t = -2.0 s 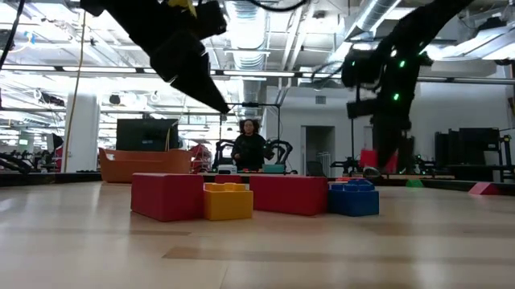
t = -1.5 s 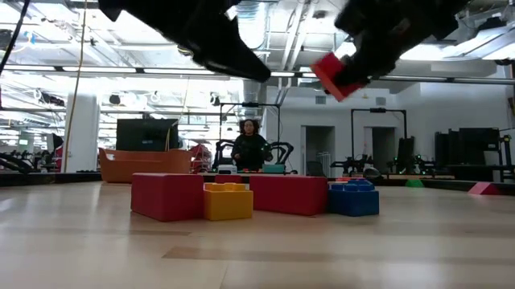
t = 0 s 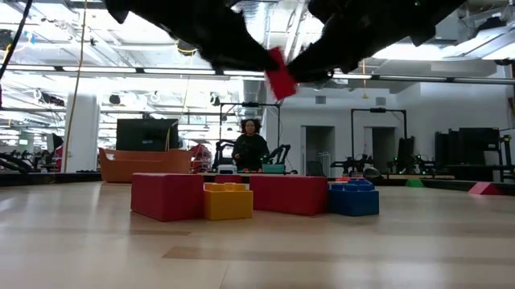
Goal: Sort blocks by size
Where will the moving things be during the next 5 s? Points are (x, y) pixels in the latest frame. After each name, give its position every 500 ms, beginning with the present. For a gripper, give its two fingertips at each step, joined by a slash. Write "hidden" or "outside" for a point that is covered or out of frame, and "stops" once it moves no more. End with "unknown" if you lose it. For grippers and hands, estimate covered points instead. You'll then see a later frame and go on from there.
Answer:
small red block: (279, 73) (101, 47) hidden hidden hidden hidden hidden hidden hidden hidden hidden
yellow studded brick: (228, 201) (228, 201) (228, 201) (228, 202) (230, 202) (231, 203) (235, 203) (249, 184) (262, 103) (249, 61) (241, 62)
large red rectangular block: (288, 195) (288, 195) (288, 195) (288, 195) (288, 195) (288, 195) (289, 195) (297, 195) (315, 193) stops
blue studded brick: (353, 200) (353, 200) (353, 200) (353, 200) (353, 200) (353, 200) (353, 200) (358, 200) (376, 199) stops
robot's left gripper: (274, 67)/(276, 64) (8, 32)/outside outside outside (88, 97)/(80, 85) (102, 67)/(100, 55) (104, 68)/(102, 57) (105, 68)/(103, 57) (172, 68)/(171, 61) (220, 70)/(220, 86) (233, 69)/(237, 86)
robot's right gripper: (290, 71)/(282, 82) (343, 108)/(336, 114) (371, 111)/(358, 116) (373, 118)/(340, 120) (279, 156)/(249, 144) (237, 159)/(213, 150) (233, 218)/(208, 197) (253, 217)/(232, 202) (251, 85)/(243, 88) (230, 42)/(229, 61) (229, 44)/(229, 61)

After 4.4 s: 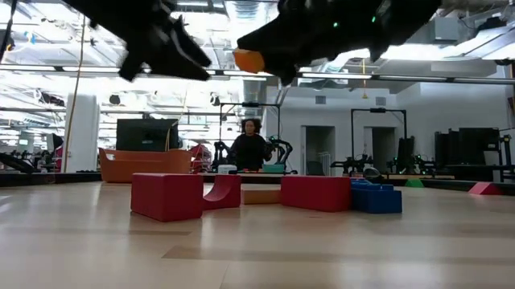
yellow studded brick: (252, 61) (240, 60) (245, 68) (245, 68) (245, 67) (206, 88) (160, 130) hidden hidden hidden hidden
robot's left gripper: (211, 65)/(210, 78) (233, 68)/(236, 86) (233, 57)/(235, 77) (252, 55)/(251, 77) (256, 61)/(255, 69) (222, 84)/(223, 88) (160, 131)/(163, 133) (149, 138)/(158, 144) (203, 108)/(213, 107) (231, 76)/(242, 70) (228, 81)/(238, 76)
robot's right gripper: (236, 42)/(234, 60) (229, 42)/(229, 60) (233, 53)/(233, 70) (234, 50)/(233, 69) (234, 47)/(233, 69) (288, 57)/(287, 73) (301, 83)/(299, 98) (314, 100)/(312, 112) (347, 149)/(353, 150) (356, 181)/(360, 178) (353, 171)/(356, 169)

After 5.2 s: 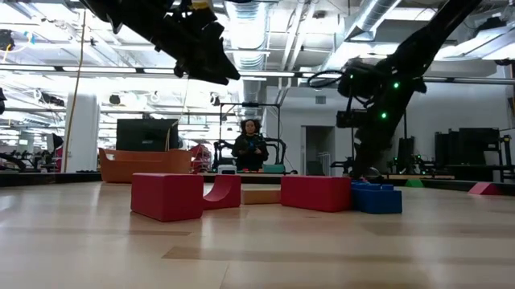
dark blue block: (356, 188) (342, 159) (327, 131) (313, 103) (308, 82) (307, 77) (225, 47) hidden hidden hidden hidden
robot's left gripper: (228, 81)/(238, 77) (227, 83)/(237, 79) (245, 77)/(245, 81) (297, 86)/(294, 102) (305, 75)/(301, 90) (309, 70)/(307, 74) (235, 62)/(227, 59) outside outside outside (199, 142)/(208, 131)
robot's right gripper: (352, 183)/(355, 180) (354, 195)/(356, 192) (322, 140)/(322, 147) (304, 91)/(298, 106) (296, 70)/(290, 88) (299, 62)/(290, 89) (331, 101)/(329, 115) (328, 120)/(323, 135) (353, 132)/(343, 146) (375, 141)/(358, 146) (352, 135)/(341, 132)

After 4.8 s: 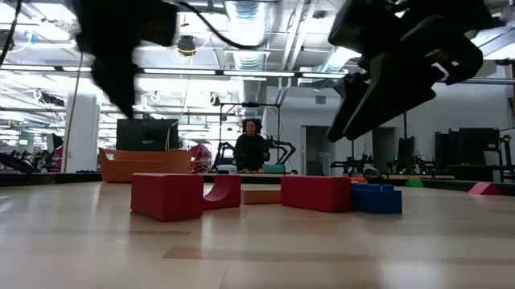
large red rectangular block: (167, 197) (167, 197) (167, 197) (157, 197) (153, 197) stops
flat natural wood block: (266, 196) (266, 196) (266, 196) (266, 196) (240, 143) (183, 114) (146, 126) hidden hidden hidden hidden
robot's left gripper: (138, 120)/(140, 108) (252, 153)/(265, 151) (253, 182)/(263, 191) (253, 200)/(257, 206) (236, 149)/(237, 151) (162, 92)/(163, 95) (139, 132)/(140, 134) outside outside outside outside
robot's right gripper: (343, 136)/(327, 139) (373, 115)/(361, 117) (380, 116)/(367, 119) (374, 110)/(361, 113) (371, 110)/(360, 113) (354, 118)/(347, 120) (347, 124)/(342, 126) (345, 122)/(340, 124) (344, 116)/(339, 120) stops

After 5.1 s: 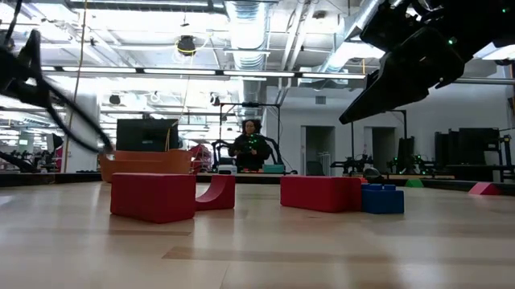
robot's left gripper: outside outside outside outside outside outside outside outside (60, 16)/(60, 16) (134, 72)/(134, 72) (177, 118)/(172, 123)
robot's right gripper: (345, 117)/(340, 121) (345, 118)/(340, 121) (345, 118)/(340, 121) (345, 118)/(340, 121) (346, 119)/(341, 122) (346, 118)/(341, 122) (346, 118)/(341, 122) (346, 118)/(341, 122) (345, 118)/(340, 121) (407, 134)/(385, 138) outside

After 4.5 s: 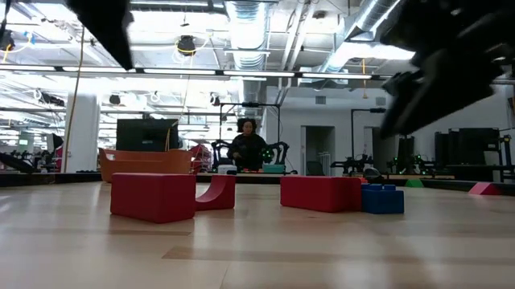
green rectangular block: hidden hidden hidden hidden hidden hidden hidden hidden (330, 37) (302, 60) (291, 62)
robot's left gripper: (134, 72)/(134, 72) (177, 118)/(172, 123) (181, 121)/(178, 125) (166, 124)/(163, 128) (161, 123)/(157, 128) (158, 123)/(154, 128) (171, 127)/(165, 133) (200, 100)/(194, 110) (240, 67)/(236, 77) (283, 46)/(278, 53) (289, 46)/(282, 54)
robot's right gripper: (407, 134)/(385, 138) outside outside outside outside outside (511, 110)/(469, 115) outside (338, 40)/(321, 61) (309, 69)/(294, 87) (298, 56)/(282, 75)

